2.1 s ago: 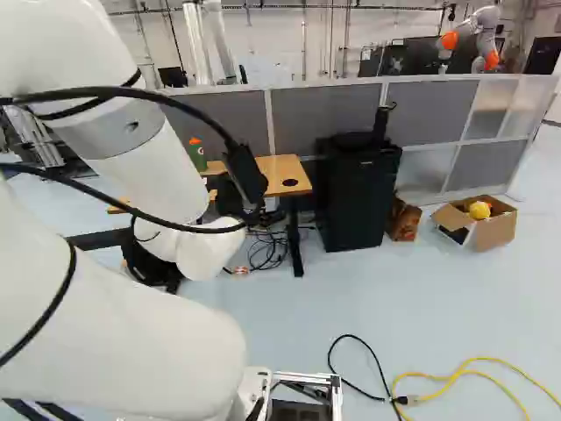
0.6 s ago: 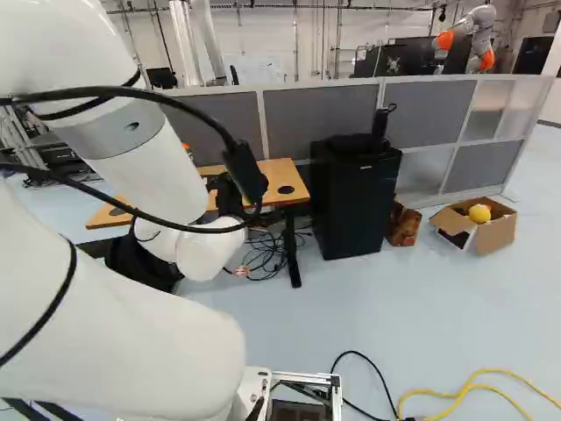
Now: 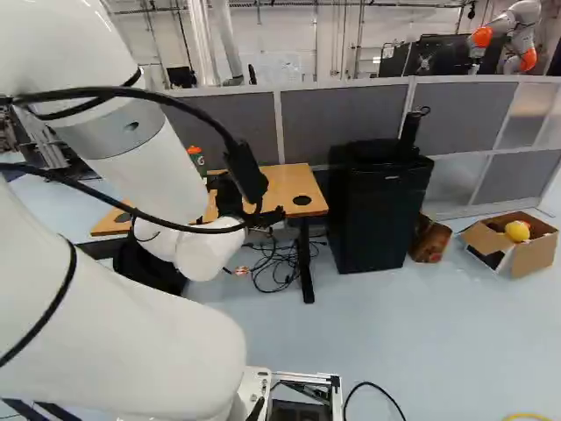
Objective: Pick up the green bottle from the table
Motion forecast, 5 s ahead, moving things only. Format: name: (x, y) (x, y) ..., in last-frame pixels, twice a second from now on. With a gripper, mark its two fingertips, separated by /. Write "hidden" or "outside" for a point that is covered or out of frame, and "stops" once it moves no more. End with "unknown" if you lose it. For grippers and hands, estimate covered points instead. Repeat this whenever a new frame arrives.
green bottle with orange cap: (197, 165) (220, 167) (237, 172) (252, 175) hidden (247, 182) stops
black two-finger gripper: (219, 202)/(280, 209) (219, 202)/(280, 209) (219, 202)/(280, 209) (219, 202)/(280, 209) (219, 202)/(280, 209) (224, 195)/(282, 201) (224, 187)/(277, 192) (224, 181)/(272, 186) (225, 180)/(271, 184) stops

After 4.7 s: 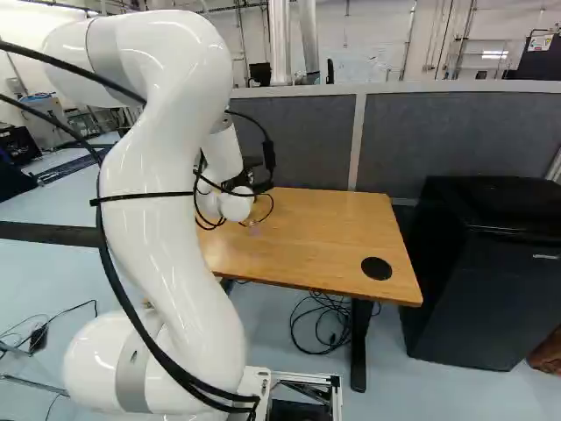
green bottle with orange cap: (247, 182) (247, 182) (247, 182) (247, 182) (249, 182) (248, 179) (246, 176) (244, 173) (237, 170) stops
black two-finger gripper: (228, 178)/(269, 182) (231, 180)/(270, 184) (234, 182)/(269, 185) (238, 183)/(264, 186) (240, 183)/(261, 186) (238, 181)/(261, 184) (235, 179)/(259, 181) (231, 176)/(258, 179) (223, 173)/(252, 177) (219, 173)/(251, 176) (219, 175)/(252, 179)

